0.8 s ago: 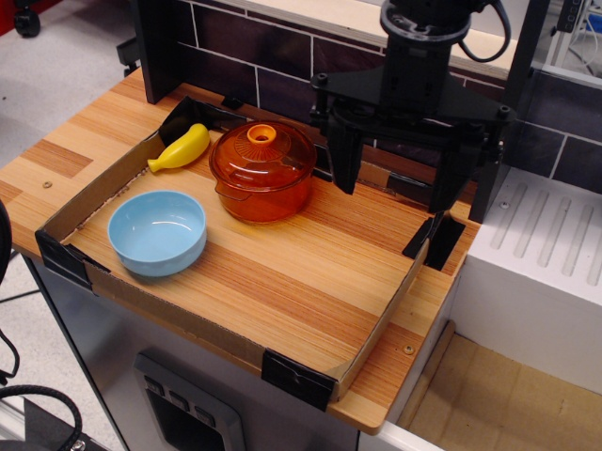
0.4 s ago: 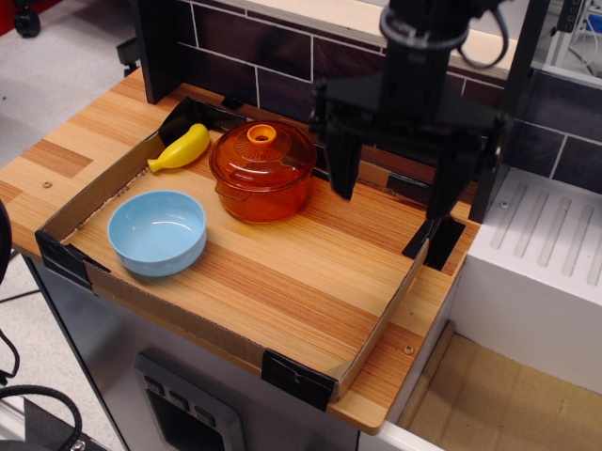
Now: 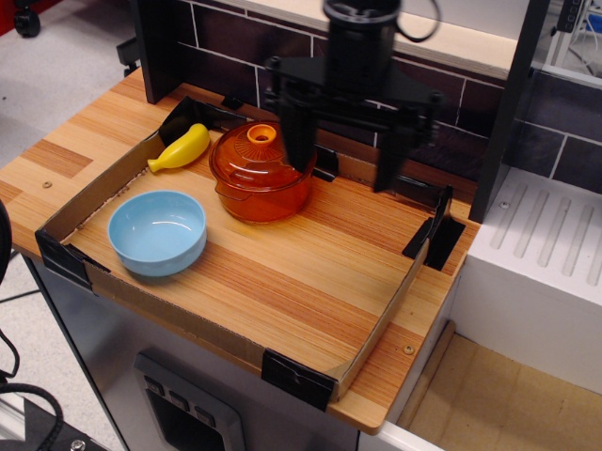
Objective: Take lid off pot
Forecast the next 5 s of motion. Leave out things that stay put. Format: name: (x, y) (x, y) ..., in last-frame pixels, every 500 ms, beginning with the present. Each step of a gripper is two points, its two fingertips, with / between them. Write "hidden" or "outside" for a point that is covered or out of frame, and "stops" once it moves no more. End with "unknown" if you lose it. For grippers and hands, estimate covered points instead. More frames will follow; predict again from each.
orange transparent pot lid: (262, 155) (262, 155) (262, 155) (262, 155) (262, 155) (269, 140) (276, 113) (285, 129) (284, 196) (287, 257) (294, 289)
black robot gripper: (300, 170)/(382, 190) (257, 139)/(332, 157) (231, 126)/(300, 143) (229, 140)/(294, 158) (234, 153)/(283, 166) (242, 137)/(280, 148) (249, 110)/(283, 118) (255, 124)/(290, 133) (251, 188)/(284, 203) (257, 248)/(287, 268) (263, 279)/(293, 301)

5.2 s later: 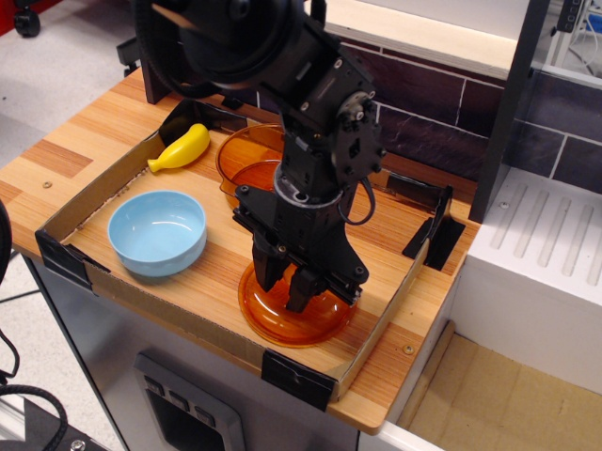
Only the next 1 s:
black robot gripper: (265, 289)/(294, 311) (249, 284)/(299, 322) (240, 233)/(304, 268)

